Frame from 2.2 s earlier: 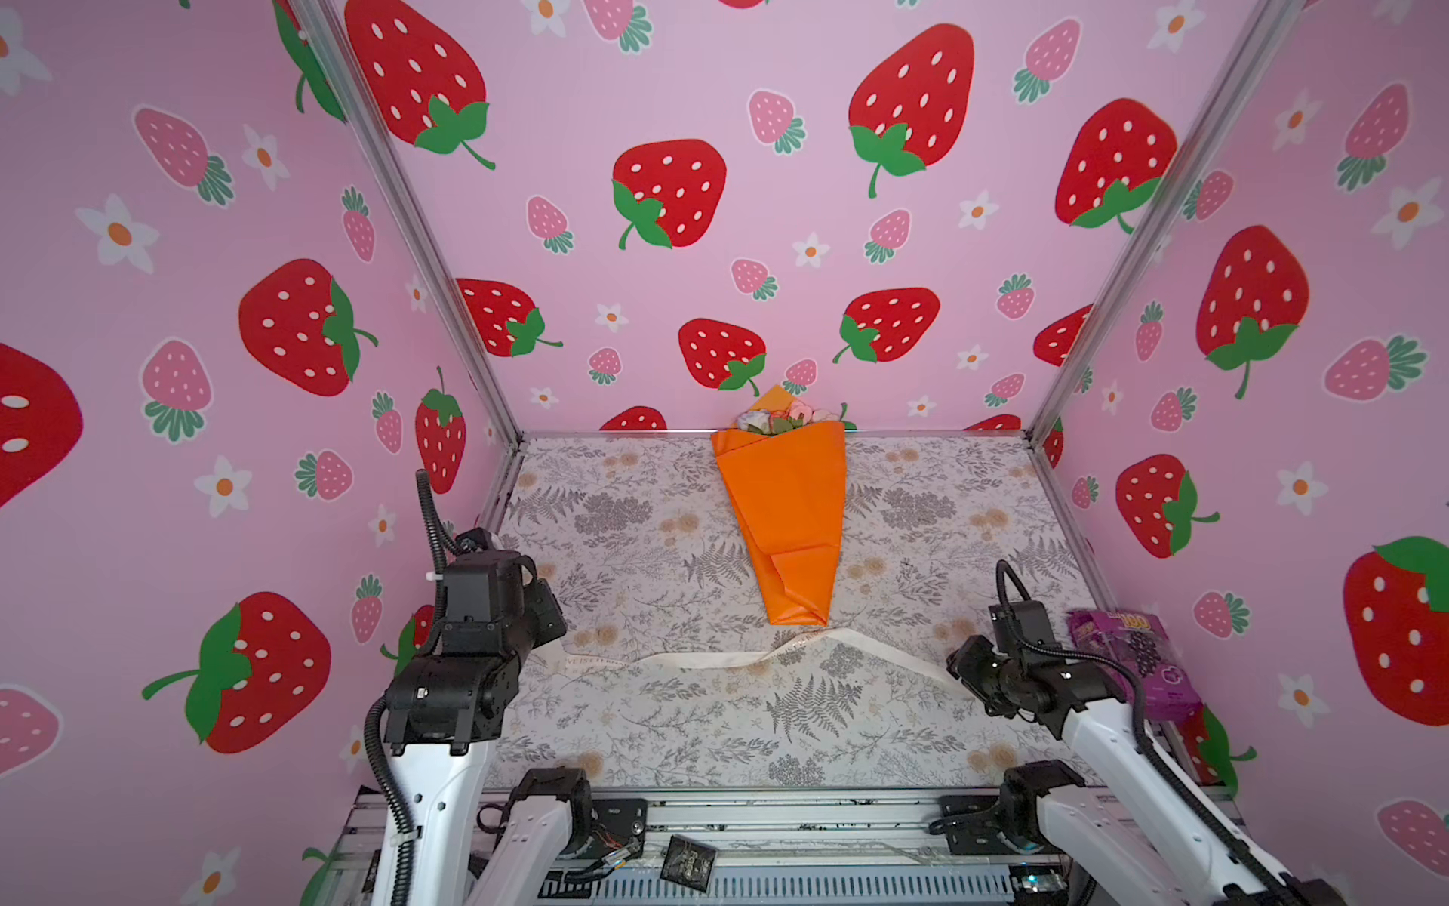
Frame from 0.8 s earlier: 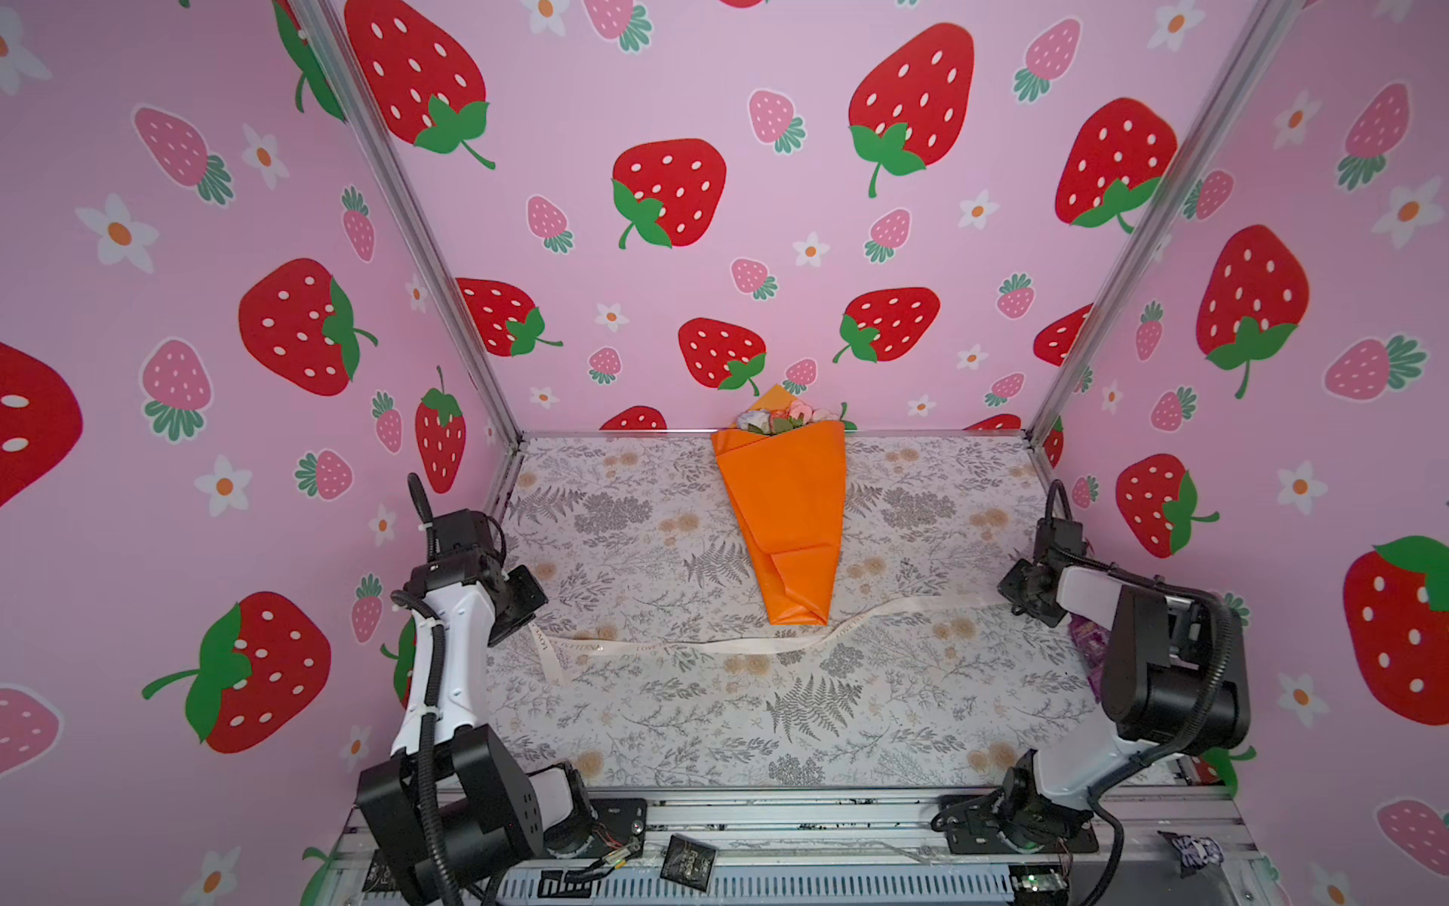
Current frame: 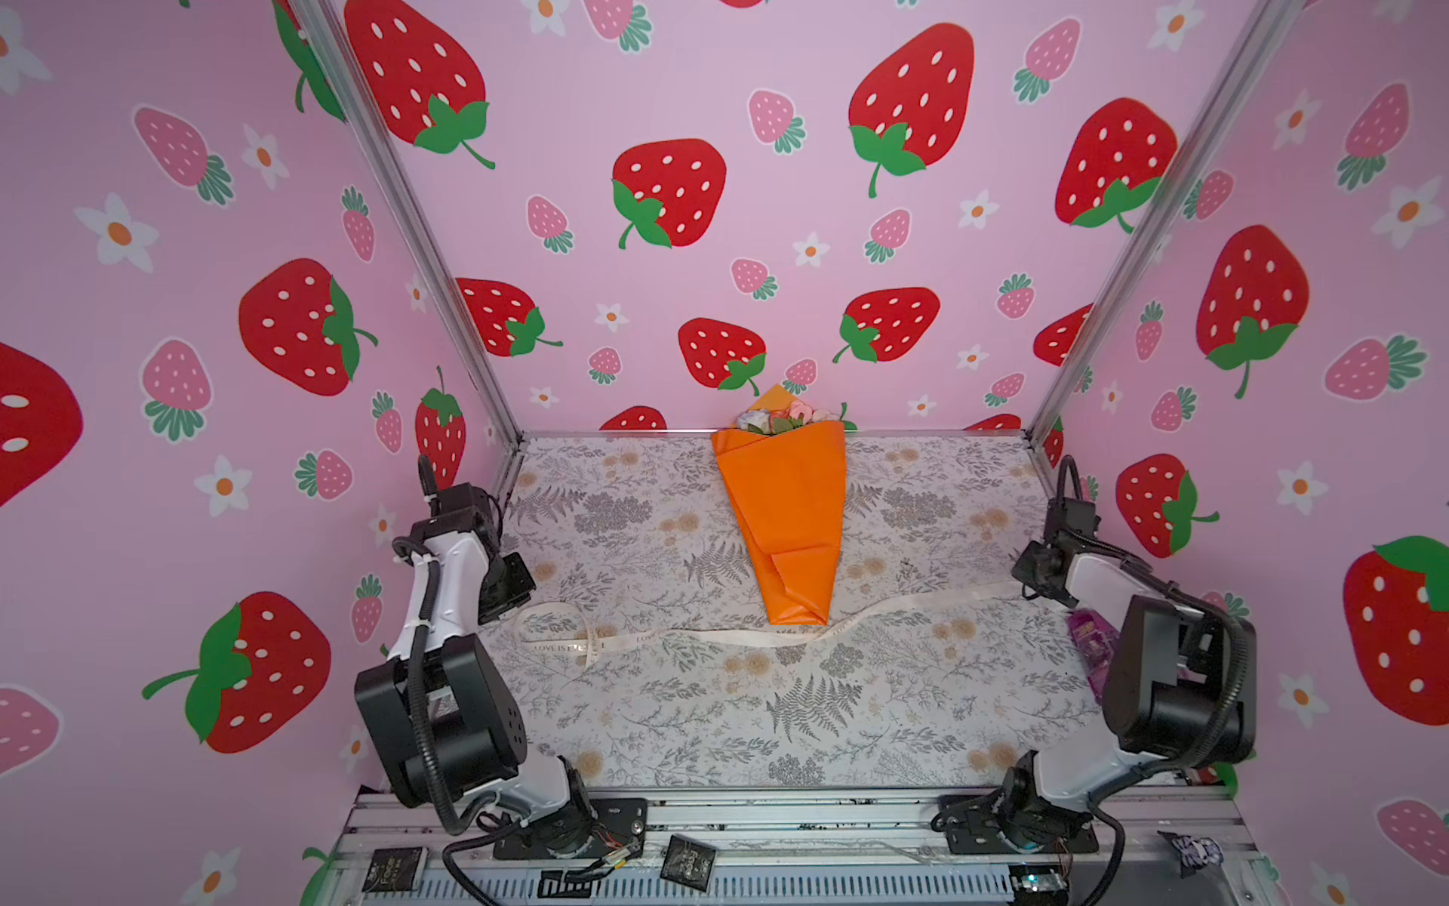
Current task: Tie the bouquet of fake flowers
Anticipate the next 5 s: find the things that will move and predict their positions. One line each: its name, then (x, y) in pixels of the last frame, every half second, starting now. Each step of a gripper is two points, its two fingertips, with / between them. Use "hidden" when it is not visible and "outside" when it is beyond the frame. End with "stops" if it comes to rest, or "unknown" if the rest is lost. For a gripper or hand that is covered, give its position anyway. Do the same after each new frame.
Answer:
left gripper: (530, 598)/(523, 605) (598, 625)/(584, 636) (595, 621)/(582, 632) (528, 569)/(516, 580) (509, 578)/(503, 589) (524, 562)/(512, 582) (573, 542)/(556, 561) (668, 525)/(649, 544) (743, 507)/(721, 529) (755, 487)/(730, 512) (759, 487)/(743, 503)
right gripper: (1012, 573)/(1017, 582) (958, 580)/(962, 589) (921, 589)/(928, 598) (926, 593)/(933, 602) (951, 584)/(955, 593) (965, 589)/(970, 598) (959, 591)/(966, 601) (943, 566)/(954, 580) (871, 520)/(890, 539) (837, 494)/(860, 516) (820, 487)/(835, 501)

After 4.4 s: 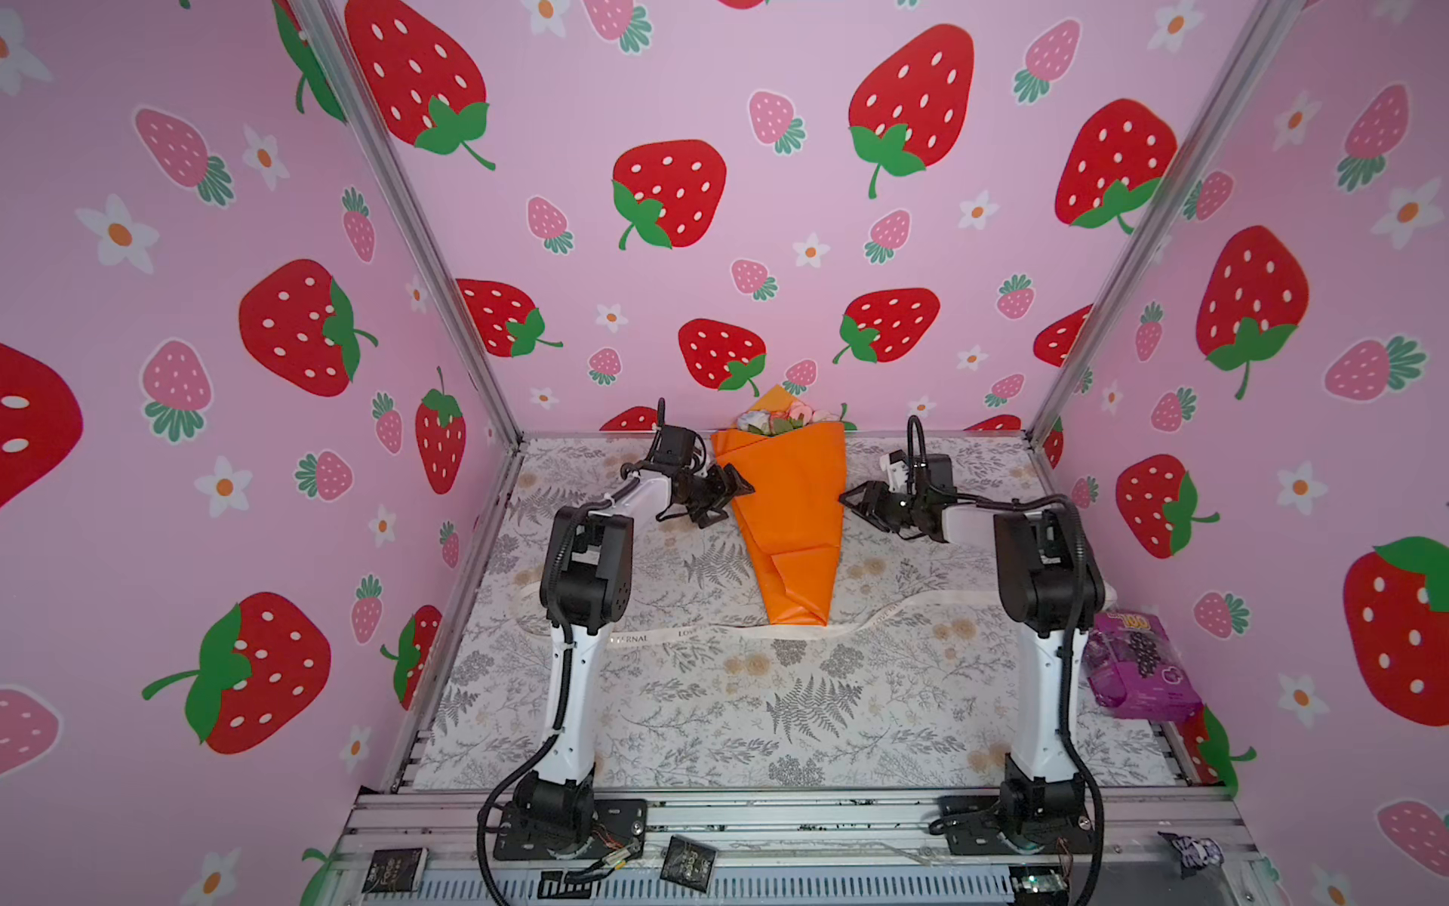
orange-wrapped flower bouquet: (786, 503) (786, 502) (786, 501) (788, 536) (791, 572) (793, 601) stops
left gripper: (754, 487)/(727, 514) (758, 487)/(740, 505) (763, 487)/(754, 496) (764, 518)/(755, 527) (765, 548)/(756, 558) (765, 574)/(756, 583) (763, 578)/(753, 587) (761, 570)/(749, 581) (749, 570)/(725, 591) (680, 591)/(659, 614) (624, 617)/(602, 638)
right gripper: (840, 496)/(865, 519) (823, 488)/(840, 504) (806, 480)/(815, 489) (810, 512)/(819, 521) (814, 543)/(823, 552) (818, 569)/(827, 578) (820, 572)/(829, 581) (822, 566)/(833, 577) (851, 567)/(870, 586) (953, 583)/(966, 605) (979, 592)/(994, 613)

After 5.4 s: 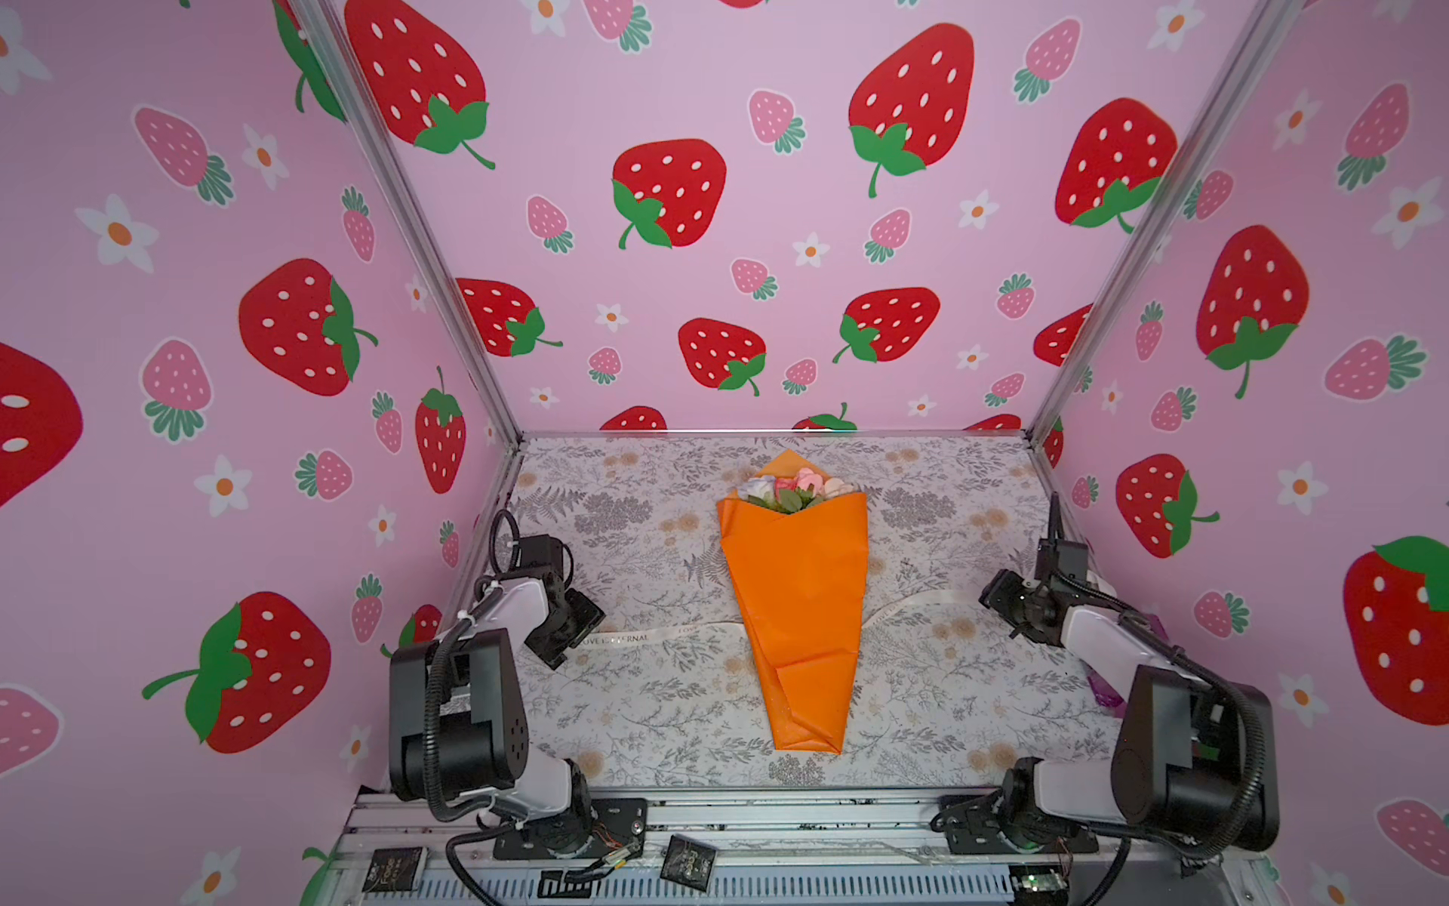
cream ribbon: (783, 630) (783, 630) (797, 625) (802, 622) (798, 613) (770, 602) (756, 600) (764, 597) stops
left gripper: (605, 614)/(580, 639) (602, 607)/(589, 632) (605, 598)/(600, 609) (612, 589)/(607, 598) (632, 570)/(627, 579) (667, 559)/(663, 569) (674, 565)/(669, 574) (713, 548)/(709, 557) (797, 551)/(791, 558) (810, 557)/(803, 564) (795, 557)/(786, 566)
right gripper: (978, 596)/(994, 614) (987, 582)/(1003, 600) (996, 573)/(1005, 584) (995, 563)/(1001, 571) (948, 530)/(953, 537) (793, 506)/(801, 515) (712, 561)/(723, 572) (786, 545)/(807, 570) (839, 558)/(862, 591) (814, 569)/(838, 597) (806, 553)/(822, 569)

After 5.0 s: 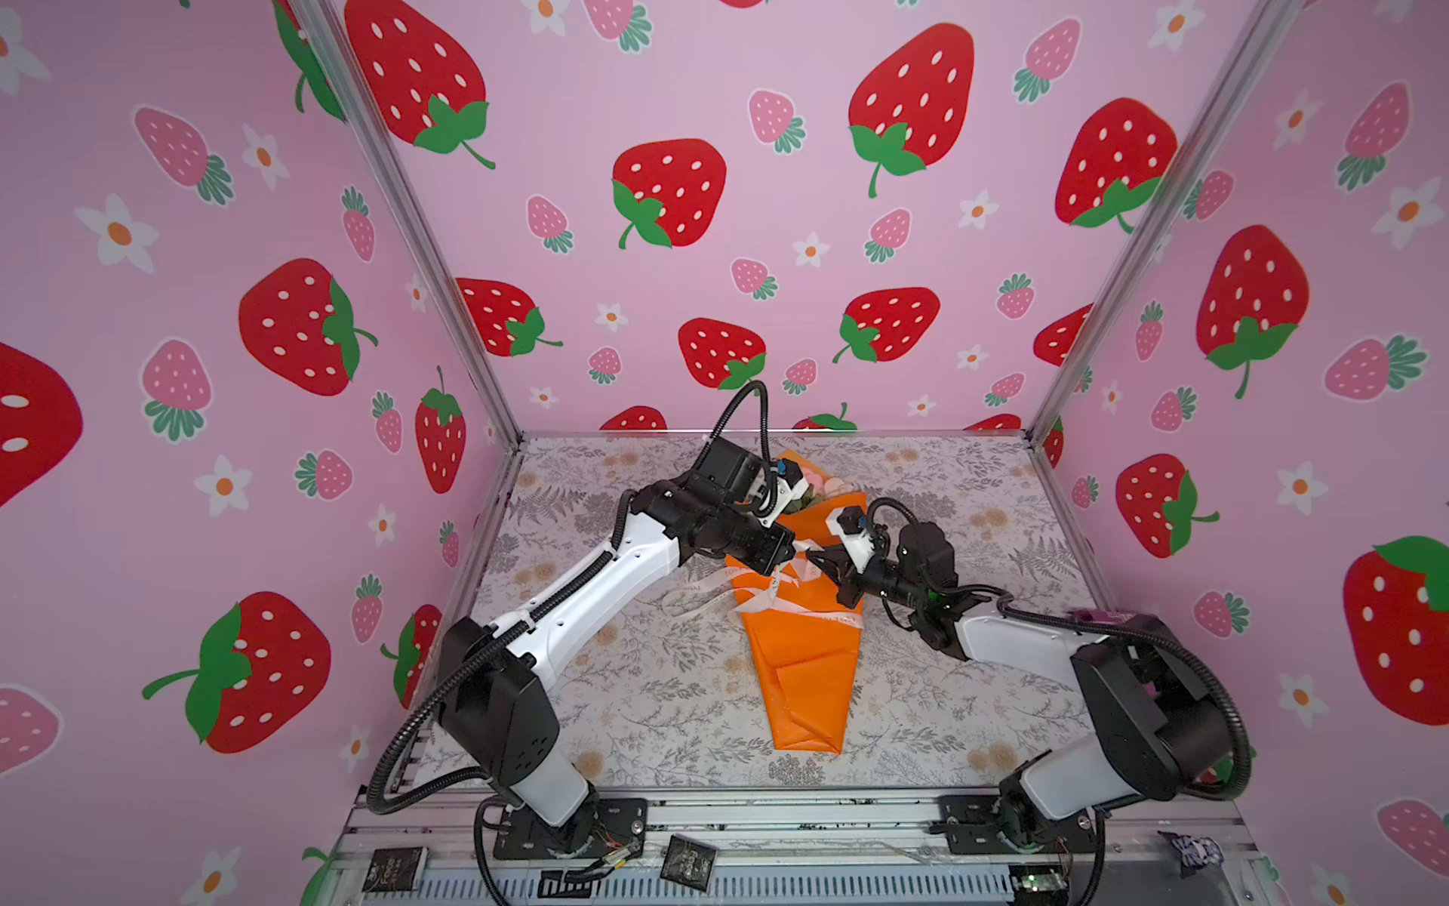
cream ribbon: (774, 593) (779, 589) (779, 589) (779, 589) (779, 589) (780, 591) (781, 595) (779, 596) (794, 596) (806, 596) (806, 596)
left gripper: (795, 557)/(786, 566) (768, 553)/(752, 564) (765, 569)/(752, 580) (774, 571)/(760, 582) (782, 574)/(769, 584) (759, 572)/(747, 581) (716, 566)/(704, 575) (651, 577)/(640, 587) (726, 599)/(713, 609) (785, 616)/(772, 627) (784, 614)/(770, 625)

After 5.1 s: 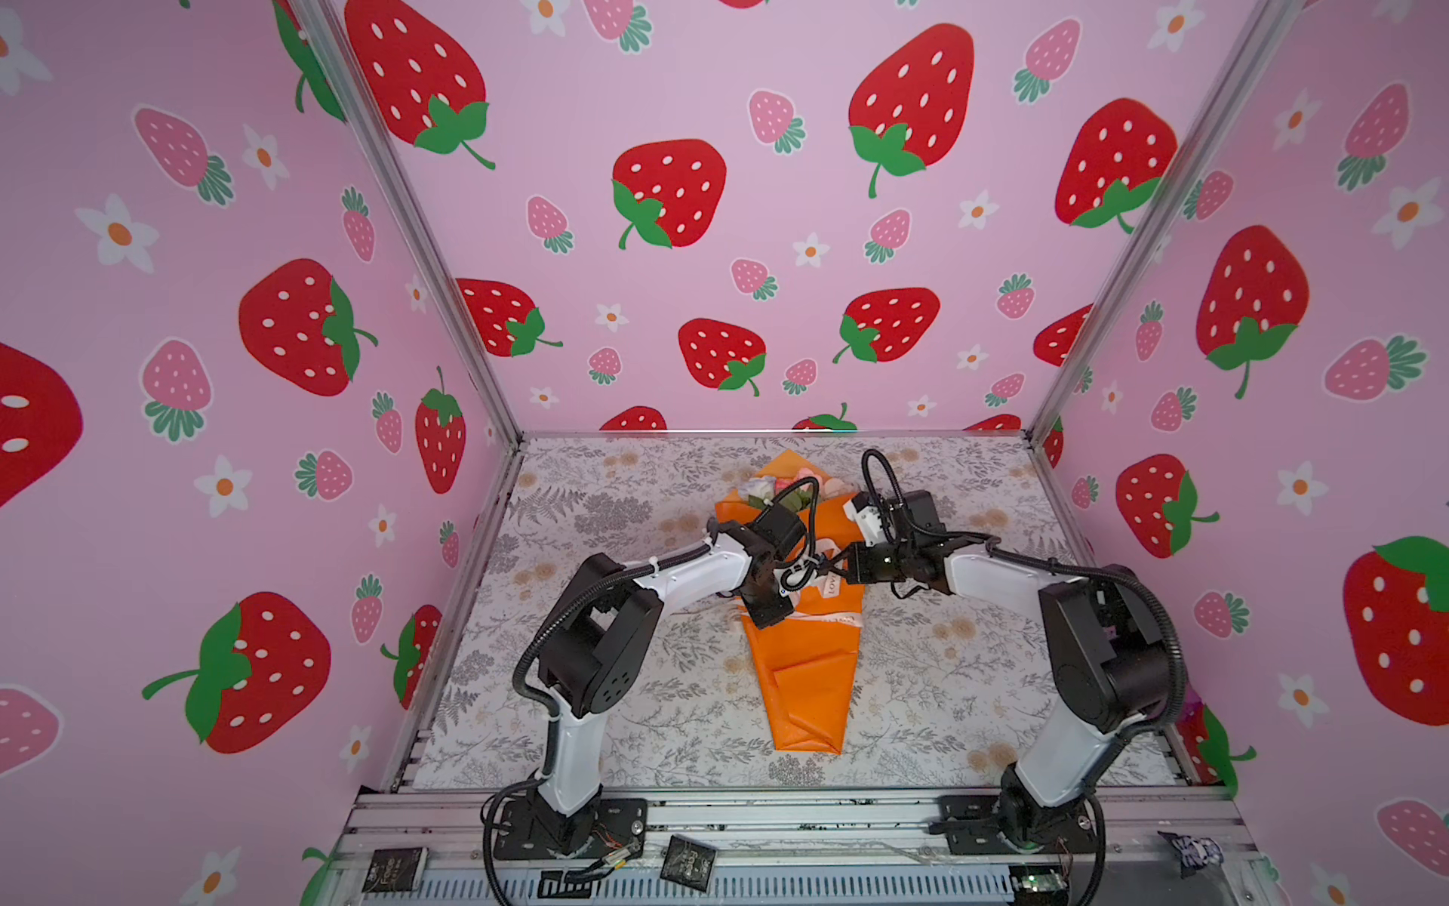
left gripper: (783, 614)/(770, 625) (786, 609)/(775, 618) (788, 607)/(777, 616) (788, 607)/(777, 616) (787, 607)/(776, 616) (785, 605)/(774, 614) (783, 604)/(772, 613) (783, 602)/(772, 612) (766, 596)/(754, 610) (694, 588)/(688, 604) (688, 595)/(679, 609)
right gripper: (826, 562)/(833, 569) (823, 565)/(831, 574) (804, 591)/(817, 602) (808, 594)/(819, 606) (819, 595)/(829, 607) (799, 621)/(811, 634) (800, 619)/(811, 631) (806, 614)/(816, 626) (815, 616)/(822, 623) (824, 616)/(831, 623) (831, 615)/(838, 621)

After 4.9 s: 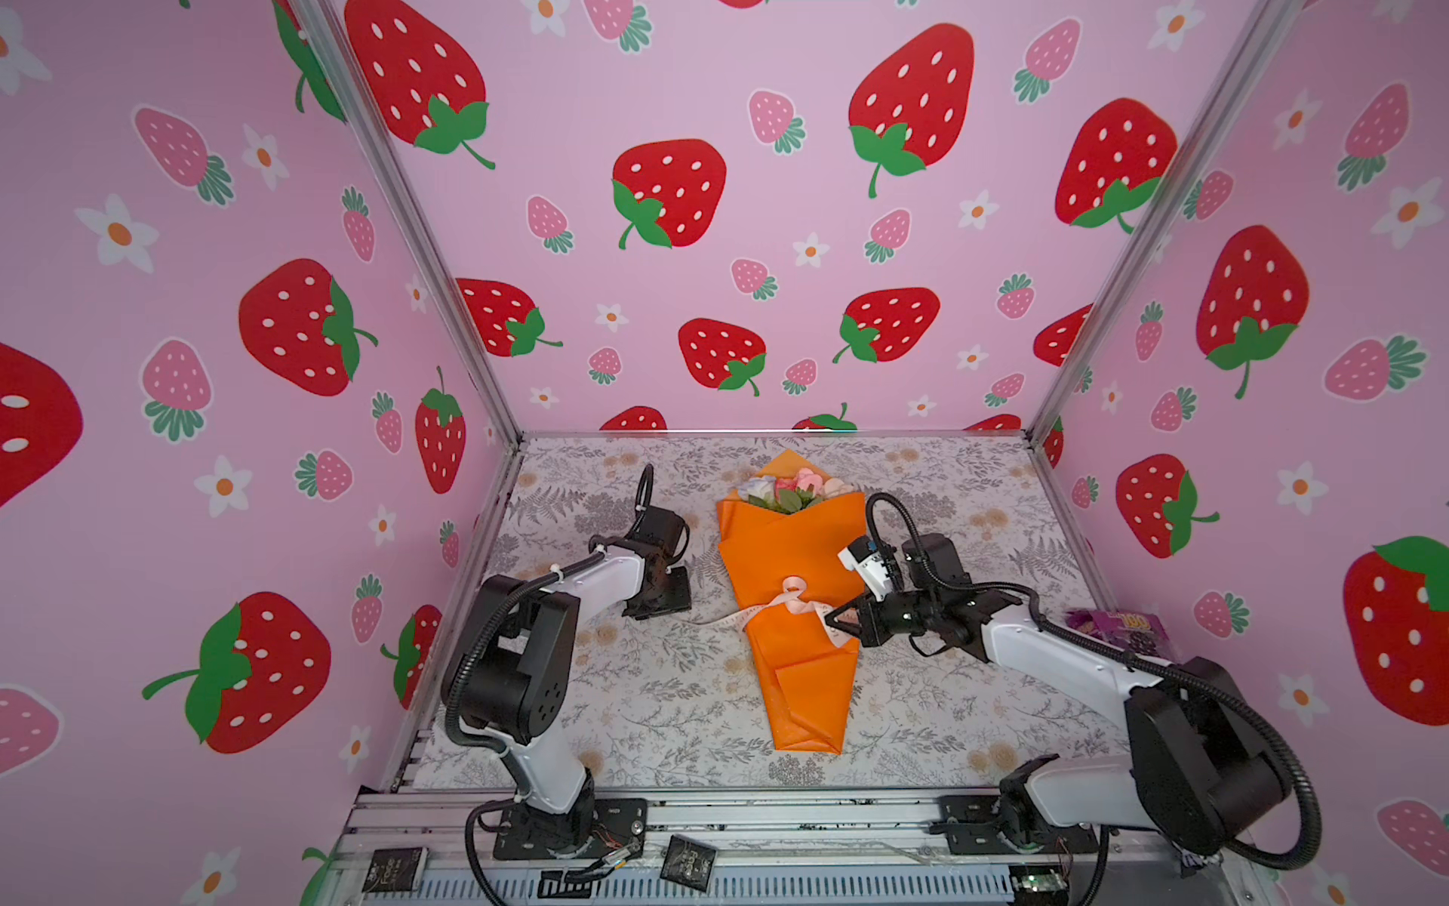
cream ribbon: (790, 602) (797, 601) (803, 599) (816, 600) (832, 595) (836, 594) (836, 599) (830, 606) (838, 609) (844, 601) (820, 608)
left gripper: (688, 596)/(679, 609) (689, 595)/(680, 607) (690, 599)/(683, 607) (718, 609)/(711, 618) (734, 608)/(727, 619) (726, 595)/(718, 608) (714, 590)/(703, 601) (699, 590)/(692, 599) (708, 614)/(701, 623) (716, 616)/(709, 625) (653, 612)/(647, 621)
right gripper: (824, 616)/(831, 623) (864, 598)/(871, 605) (914, 564)/(919, 573) (940, 543)/(943, 552) (975, 512)/(977, 521) (984, 506)/(987, 515) (984, 520)/(986, 529) (1000, 542)/(1000, 551) (1010, 541)/(1010, 550) (1031, 532)/(1031, 541) (1034, 547)/(1034, 556)

